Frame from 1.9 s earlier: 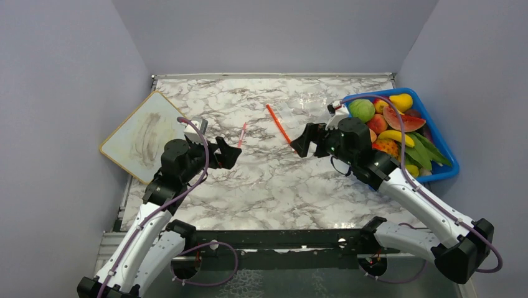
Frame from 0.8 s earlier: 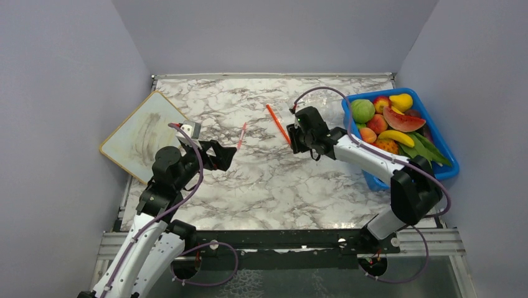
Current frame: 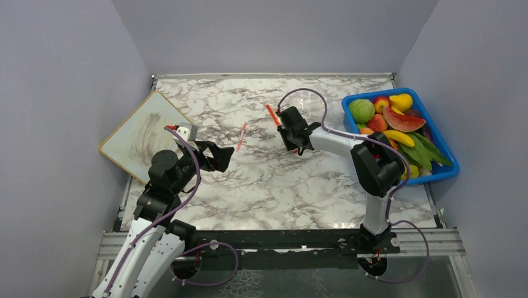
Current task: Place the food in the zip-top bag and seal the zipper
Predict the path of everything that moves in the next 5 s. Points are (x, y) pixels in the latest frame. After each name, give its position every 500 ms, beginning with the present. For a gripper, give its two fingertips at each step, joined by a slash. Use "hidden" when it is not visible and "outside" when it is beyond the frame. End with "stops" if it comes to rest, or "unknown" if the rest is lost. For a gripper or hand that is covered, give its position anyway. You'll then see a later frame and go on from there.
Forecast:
clear zip-top bag with orange zipper: (310, 119) (311, 119) (309, 125) (297, 134) (286, 142) (283, 144) (282, 144) (281, 146) (278, 153) (276, 157) (275, 159)
robot's left gripper: (210, 141)/(233, 147) (210, 141)/(233, 147) (209, 141)/(232, 147) (216, 145)/(234, 145) (234, 159)/(241, 155) (243, 160)/(247, 154) (248, 156)/(253, 150) (249, 155)/(253, 150) (251, 157)/(255, 151) (254, 149)/(254, 148) (253, 150)/(253, 150)
robot's right gripper: (288, 145)/(292, 143) (290, 145)/(292, 144) (291, 150)/(292, 150) (290, 160)/(290, 159) (286, 168)/(287, 168) (283, 171)/(283, 170) (282, 171)/(283, 171) (283, 172)/(284, 172) (283, 177)/(284, 176) (283, 176)/(288, 172) (266, 170)/(274, 165)

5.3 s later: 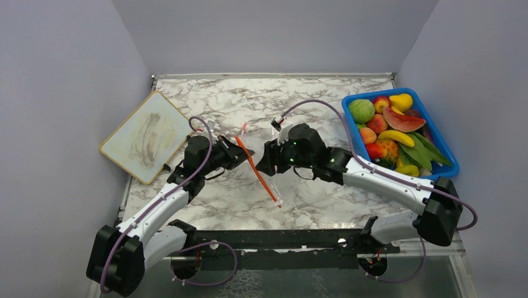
clear zip-top bag with orange zipper: (275, 161) (275, 161) (275, 160) (274, 158) (269, 155) (264, 154) (260, 152) (249, 156) (241, 173) (243, 175) (246, 173)
robot's left gripper: (253, 151)/(253, 151) (253, 152)/(254, 152) (252, 157)/(252, 157) (247, 159)/(252, 156) (250, 151)/(258, 146) (254, 152)/(257, 150) (242, 144)/(242, 144) (229, 140)/(230, 140) (218, 152)/(219, 152) (238, 163)/(238, 163) (241, 162)/(242, 162)
robot's right gripper: (257, 167)/(266, 162) (250, 168)/(258, 163) (264, 157)/(265, 156) (270, 153)/(271, 153) (265, 146)/(266, 146) (262, 145)/(263, 145) (278, 143)/(279, 143) (281, 150)/(282, 150) (254, 178)/(255, 177) (260, 175)/(268, 172) (256, 171)/(268, 167)

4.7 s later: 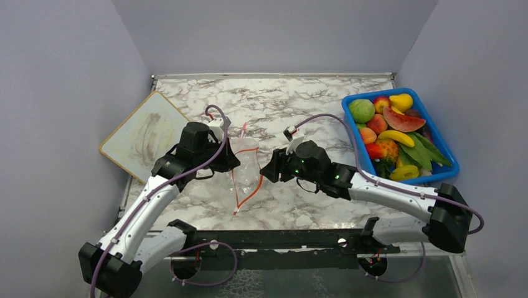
clear zip-top bag with orange zipper: (245, 173) (246, 173) (246, 173) (245, 173) (244, 173) (242, 171) (239, 169) (236, 167) stops
robot's left gripper: (240, 162)/(240, 162) (243, 162)/(243, 162) (244, 162)/(244, 162) (235, 157)/(235, 157) (232, 157)/(232, 157) (233, 158)/(233, 158) (235, 162)/(235, 162) (231, 160)/(231, 160) stops
robot's right gripper: (261, 171)/(270, 167) (254, 172)/(266, 169) (245, 166)/(257, 165) (259, 170)/(268, 171) (257, 169)/(271, 168) (264, 164)/(279, 157) (289, 143)/(306, 137) (335, 129)/(351, 131) (365, 134)/(377, 142) (379, 135)/(392, 151) (375, 143)/(384, 158)

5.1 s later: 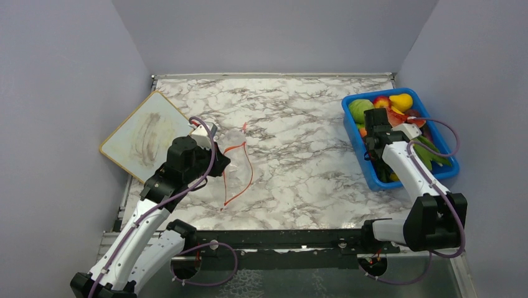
clear zip-top bag with orange zipper: (235, 166) (235, 166) (235, 166) (236, 167) (238, 167) (240, 168) (242, 169) (243, 170) (244, 176) (245, 180) (244, 180)
red-orange toy pear: hidden hidden hidden (367, 148) (348, 148) (332, 148) (292, 165) (259, 184) (258, 179) (257, 175) (250, 178)
robot's left gripper: (229, 159)/(230, 159) (229, 159)/(230, 159) (229, 159)/(229, 159) (229, 159)/(229, 159) (232, 161)/(232, 161) (237, 161)/(237, 162) (240, 163)/(240, 163) (242, 164)/(242, 164) (244, 162)/(245, 162) (247, 166)/(247, 166) (247, 166)/(247, 166)
robot's right gripper: (374, 144)/(383, 157) (379, 146)/(384, 155) (384, 143)/(390, 152) (382, 129)/(390, 136) (357, 126)/(366, 130) (330, 144)/(337, 145) (294, 161)/(299, 159) (260, 180)/(264, 176) (249, 178)/(255, 175) (256, 171)/(264, 169) (250, 175)/(263, 171)

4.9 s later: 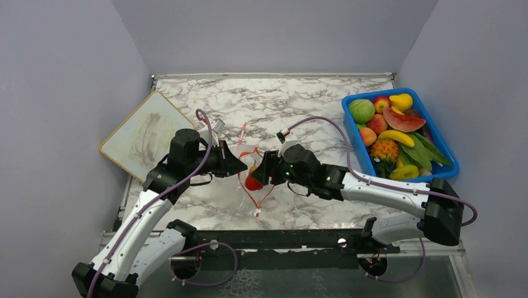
clear zip-top bag with orange zipper: (244, 180) (243, 180) (242, 180) (237, 182) stops
red-orange toy pear: (254, 179) (238, 173) (231, 173) hidden hidden hidden hidden hidden hidden hidden hidden
robot's left gripper: (247, 166)/(247, 166) (246, 166)/(246, 166) (242, 165)/(242, 165) (240, 168)/(240, 168) (240, 168)/(240, 168) (240, 168)/(240, 168) (239, 168)/(239, 168) stops
robot's right gripper: (251, 174)/(263, 171) (251, 176)/(264, 171) (261, 162)/(276, 155) (298, 119)/(316, 116) (357, 106)/(370, 115) (406, 112)/(414, 124) (424, 118)/(431, 133) (422, 112)/(429, 126) (420, 114)/(426, 126) (421, 118)/(424, 124) (424, 115)/(427, 120)

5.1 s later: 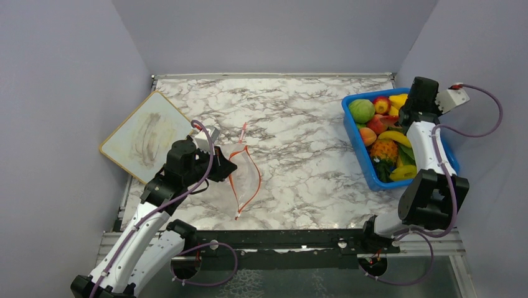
clear zip-top bag with orange zipper: (233, 180) (233, 180) (234, 180) (235, 180) (237, 178) (241, 177) (242, 177) (242, 177) (243, 177) (245, 176) (244, 172)
red-orange toy pear: hidden hidden hidden hidden hidden (235, 171) (230, 175) (223, 181) hidden hidden hidden
toy watermelon slice: (395, 121) (390, 110) (361, 112) (313, 138) (274, 161) (255, 167) (253, 172) (251, 175) (243, 179) (239, 179) (237, 176)
robot's left gripper: (236, 165)/(236, 165) (236, 165)/(236, 165) (236, 165)/(236, 165) (237, 166)/(237, 166) (241, 161)/(241, 161) (244, 160)/(244, 160) (244, 160)/(245, 160) (245, 159)/(245, 159) (244, 160)/(245, 160) (243, 160)/(243, 160) (237, 158)/(238, 158)
robot's right gripper: (426, 112)/(429, 117) (412, 95)/(416, 98) (368, 94)/(372, 95) (313, 114)/(317, 114) (279, 133)/(282, 132) (260, 141)/(263, 140) (255, 147)/(258, 146) (251, 149)/(255, 148) (245, 151)/(255, 148) (254, 151)/(266, 146) (291, 122)/(303, 120)

